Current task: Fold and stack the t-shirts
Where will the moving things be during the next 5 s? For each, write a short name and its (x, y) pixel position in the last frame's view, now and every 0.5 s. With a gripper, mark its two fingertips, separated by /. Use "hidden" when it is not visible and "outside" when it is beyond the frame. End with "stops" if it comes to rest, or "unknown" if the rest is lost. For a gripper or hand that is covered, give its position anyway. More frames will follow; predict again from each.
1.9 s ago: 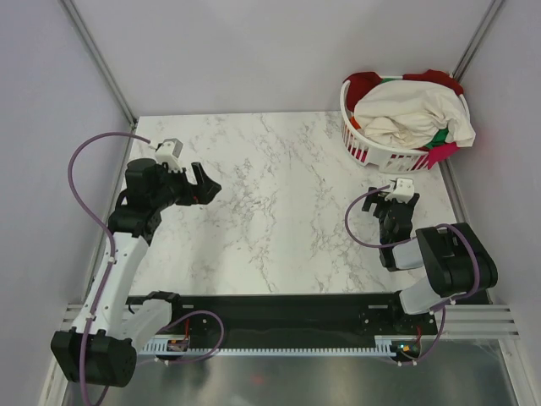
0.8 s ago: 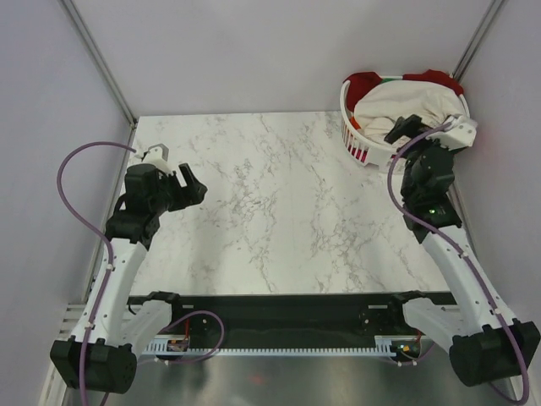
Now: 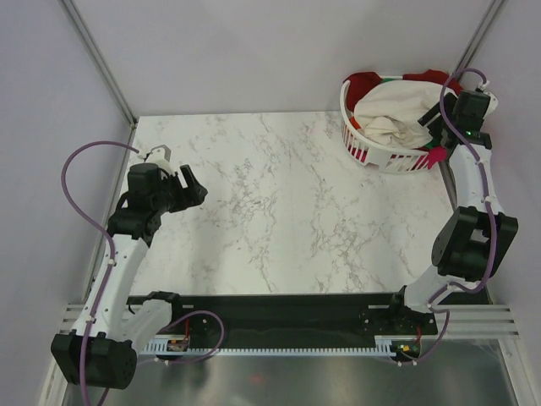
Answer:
cream t-shirt: (412, 114) (409, 114) (398, 115) (359, 127) (329, 200) (322, 222) (322, 222) (322, 222) (322, 222) (322, 222) (308, 215)
robot's left gripper: (183, 196)/(205, 190) (184, 197)/(205, 191) (187, 199)/(208, 193) (179, 197)/(200, 192) (211, 215)/(232, 213) (225, 240)/(248, 238) (197, 211)/(218, 204) (197, 213)/(218, 206) (208, 220)/(229, 213) (218, 217)/(237, 211) (232, 204)/(232, 204)
robot's right gripper: (424, 119)/(442, 136) (421, 117)/(431, 126) (417, 85)/(417, 85) outside/(443, 3) (357, 191)/(380, 207) (322, 233)/(349, 235) (267, 280)/(292, 266) (268, 278)/(277, 274) (281, 278)/(281, 278) (296, 280)/(296, 280) (302, 273)/(302, 273)

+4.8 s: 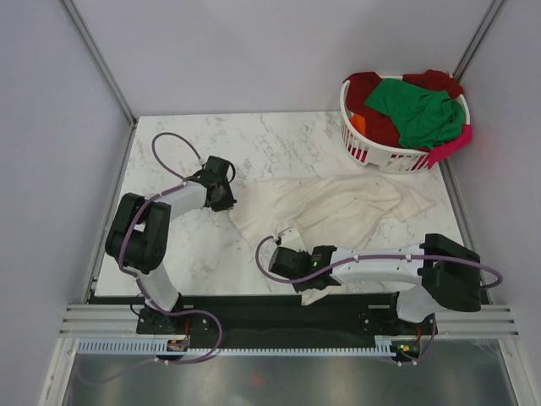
cream t-shirt: (322, 222) (278, 203) (247, 209) (238, 243) (265, 249) (254, 228) (275, 209) (275, 209) (275, 209) (259, 204) (249, 200)
robot's left gripper: (231, 206)/(232, 206) (217, 171)/(217, 171) (125, 146)/(125, 146) (74, 179)/(74, 179) (16, 202)/(16, 202) (148, 80)/(148, 80) (170, 145)/(191, 140) (177, 144)/(193, 137) (204, 177)/(217, 171) (178, 166)/(191, 159) (156, 164)/(168, 155)
robot's right gripper: (299, 280)/(299, 280) (314, 223)/(314, 223) (367, 167)/(367, 167) (404, 187)/(404, 187) (478, 167)/(478, 167) (335, 96)/(335, 96) (328, 117)/(355, 123) (314, 144)/(342, 145) (310, 167)/(335, 168) (295, 165)/(317, 166) (276, 151)/(296, 154)

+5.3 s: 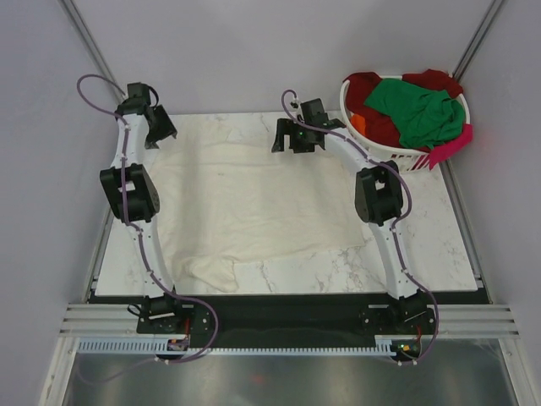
cream t-shirt: (249, 200) (249, 200) (249, 200) (249, 200) (249, 200) (248, 201) (248, 202) (248, 203) (248, 191) (248, 186) (248, 186)
robot's left gripper: (159, 146)/(175, 137) (140, 195)/(160, 183) (149, 241)/(168, 231) (149, 244)/(168, 233) (152, 229)/(170, 219) (158, 236)/(173, 225) (139, 250)/(154, 239) stops
robot's right gripper: (272, 151)/(293, 151) (214, 225)/(233, 209) (203, 288)/(212, 272) (210, 272)/(210, 272) (197, 259)/(213, 238) (226, 239)/(245, 224) (196, 287)/(208, 265) (202, 283)/(206, 275) (201, 235)/(202, 234) (232, 182)/(251, 181) (210, 205)/(230, 198)

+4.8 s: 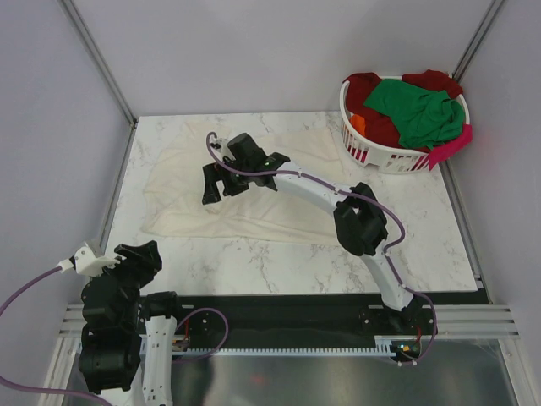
cream t-shirt: (248, 186) (248, 186) (248, 186) (248, 186) (247, 192) (246, 199) (245, 202) (245, 202) (245, 202) (245, 197) (245, 187)
robot's left gripper: (138, 252)/(152, 240) (137, 252)/(152, 241) (137, 253)/(151, 241) (137, 253)/(151, 242) (137, 253)/(152, 241) (129, 258)/(146, 245) (144, 254)/(161, 240) (175, 227)/(189, 215) (183, 169)/(194, 161) (186, 150)/(197, 141) (190, 132)/(202, 120)
robot's right gripper: (205, 201)/(225, 193) (205, 207)/(225, 198) (204, 216)/(220, 205) (214, 212)/(217, 210) (208, 211)/(208, 211) (171, 285)/(185, 274) (203, 262)/(226, 247) (264, 186)/(287, 183) (284, 161)/(306, 163) (286, 146)/(306, 151) (291, 128)/(309, 136)

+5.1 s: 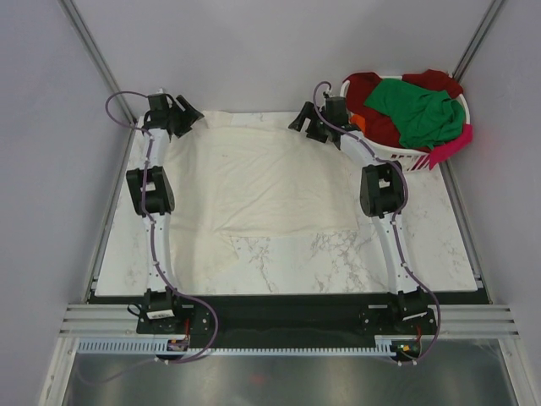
robot's left gripper: (192, 127)/(203, 116) (164, 120)/(177, 106) (202, 273)/(223, 255) (194, 280)/(213, 264) (195, 278)/(209, 267) (207, 263)/(208, 263) (209, 262)/(209, 262) (210, 263)/(210, 263) (212, 263)/(212, 263) (196, 269)/(196, 269) (204, 225)/(204, 225)
robot's right gripper: (291, 128)/(308, 135) (294, 114)/(314, 118) (299, 220)/(319, 222) (306, 225)/(327, 225) (309, 227)/(331, 227) (327, 226)/(353, 229) (345, 228)/(367, 235) (346, 225)/(352, 226) (350, 226)/(350, 226) (350, 238)/(350, 238) (344, 194)/(344, 194)

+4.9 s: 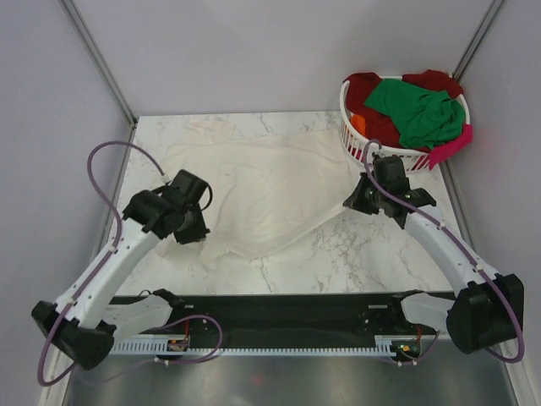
cream t-shirt: (247, 193) (250, 184) (252, 178) (252, 178) (252, 178) (252, 179) (252, 181) (254, 194) stops
robot's left gripper: (202, 238)/(202, 237) (200, 186)/(201, 186) (202, 173)/(202, 173) (196, 174)/(198, 174) (162, 173)/(187, 167) (178, 214)/(195, 207) (171, 226)/(189, 218) (160, 238)/(177, 228) (193, 216)/(207, 208) (201, 215)/(213, 208) (204, 217)/(213, 212)
robot's right gripper: (346, 204)/(346, 204) (336, 179)/(336, 179) (344, 174)/(344, 174) (345, 177)/(346, 177) (340, 164)/(365, 174) (319, 189)/(340, 197) (321, 203)/(342, 211) (333, 223)/(356, 233) (334, 203)/(359, 212) (335, 211)/(360, 218) (335, 214)/(360, 220)

